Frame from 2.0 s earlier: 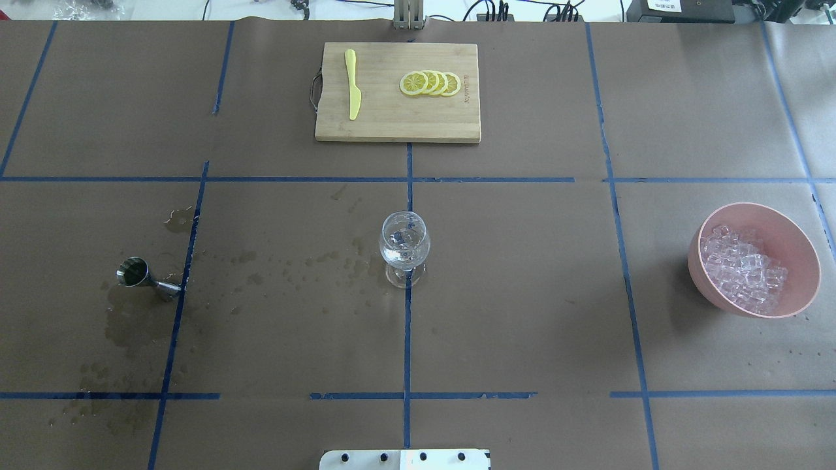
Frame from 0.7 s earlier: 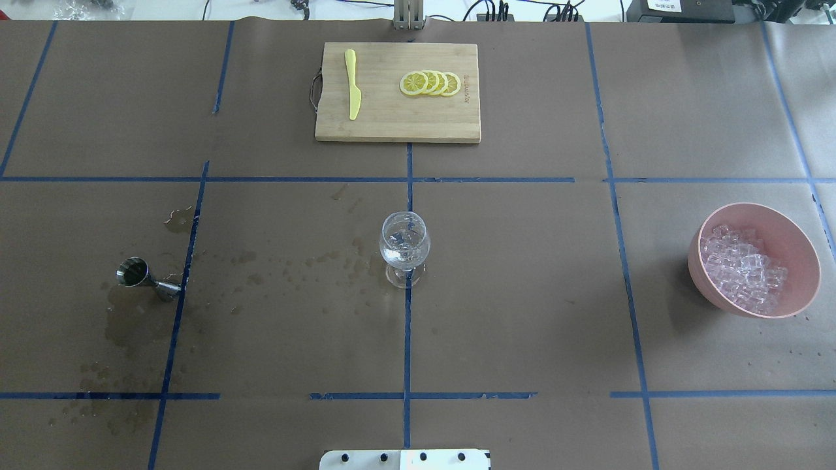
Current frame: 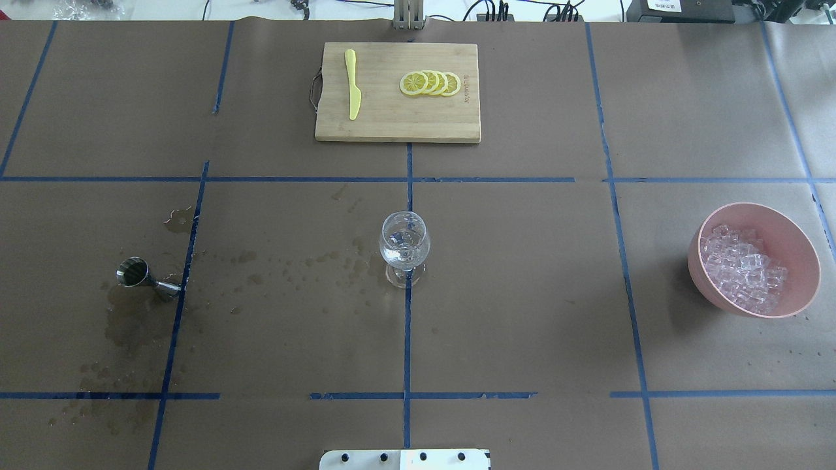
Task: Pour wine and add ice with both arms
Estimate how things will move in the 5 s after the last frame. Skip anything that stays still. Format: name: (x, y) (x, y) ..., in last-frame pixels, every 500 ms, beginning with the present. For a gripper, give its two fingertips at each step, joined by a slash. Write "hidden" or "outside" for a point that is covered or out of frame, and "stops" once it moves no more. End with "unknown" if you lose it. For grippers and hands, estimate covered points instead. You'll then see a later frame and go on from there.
robot's left gripper: outside outside outside/(6, 121) (37, 131)/(82, 155) (92, 181)/(140, 199) (119, 225)/(167, 240) (123, 248)/(171, 261) (124, 263)/(171, 275) (124, 271)/(170, 282) (137, 273)/(163, 279) (143, 276)/(163, 281)

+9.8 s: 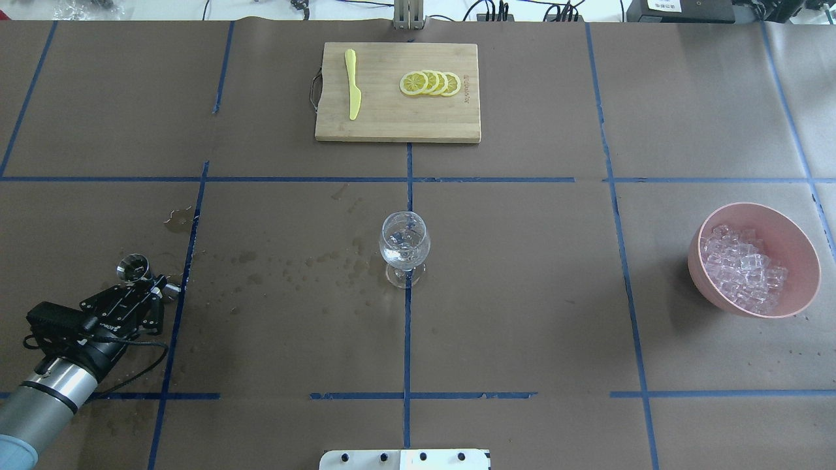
steel jigger: (148, 278) (148, 269) (159, 252) (177, 231) (220, 218) (292, 207) (332, 205) (360, 206) (366, 207) (358, 202) (352, 193)
robot's left gripper: (152, 275)/(165, 278) (156, 270)/(166, 272) (146, 245)/(157, 250) (181, 220)/(193, 226) (229, 211)/(241, 218) (289, 202)/(301, 209) (333, 199)/(345, 207) (351, 202)/(362, 210) (355, 200)/(363, 210) (349, 190)/(357, 200) (344, 180)/(350, 190)

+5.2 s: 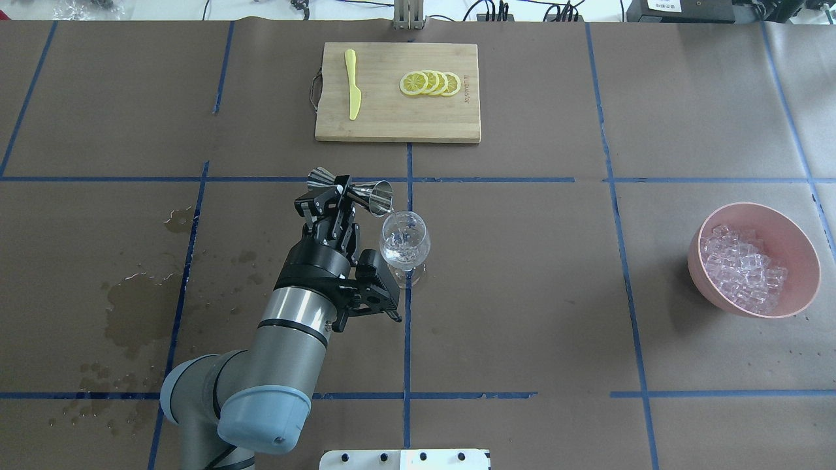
steel jigger: (351, 191) (349, 187) (355, 191) (362, 194) (355, 194) (334, 189) (314, 184) (254, 197) (180, 217) (142, 237) (133, 258)
robot's left gripper: (345, 178)/(350, 188) (344, 174)/(348, 184) (352, 178)/(354, 188) (360, 181)/(362, 191) (363, 180)/(364, 190) (351, 158)/(356, 169) (316, 163)/(323, 174) (240, 180)/(250, 191) (159, 203)/(170, 213) (146, 237)/(157, 247) (138, 258)/(148, 265)

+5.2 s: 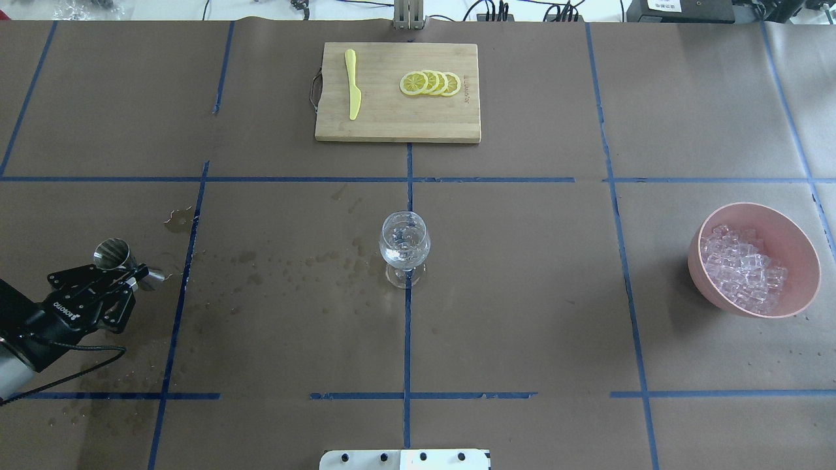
robot's left gripper: (137, 261)/(146, 267) (146, 261)/(155, 264) (147, 259)/(156, 262) (147, 259)/(157, 263) (149, 260)/(159, 264) (150, 260)/(159, 264) (150, 261)/(159, 265) stops

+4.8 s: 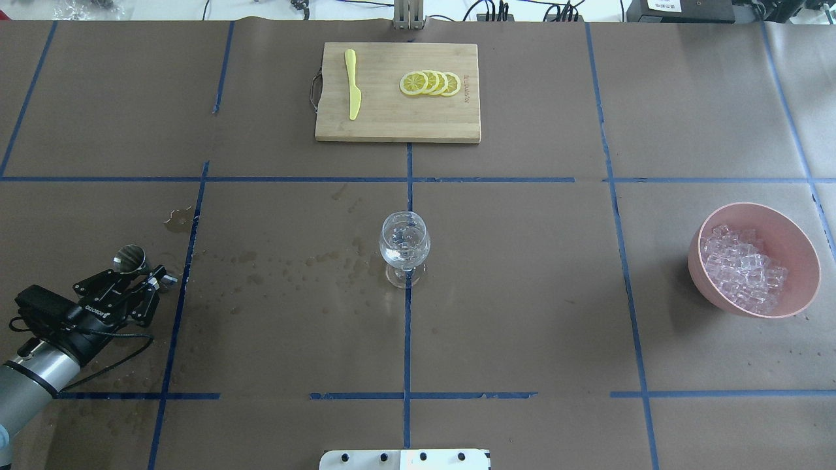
robot's left gripper: (150, 262)/(162, 268) (133, 258)/(167, 272) (107, 240)/(153, 253) (84, 217)/(134, 234) (34, 133)/(91, 161) outside outside outside outside outside outside
robot's right gripper: outside outside outside outside outside outside outside outside outside (792, 231)/outside (746, 255)/(785, 251)

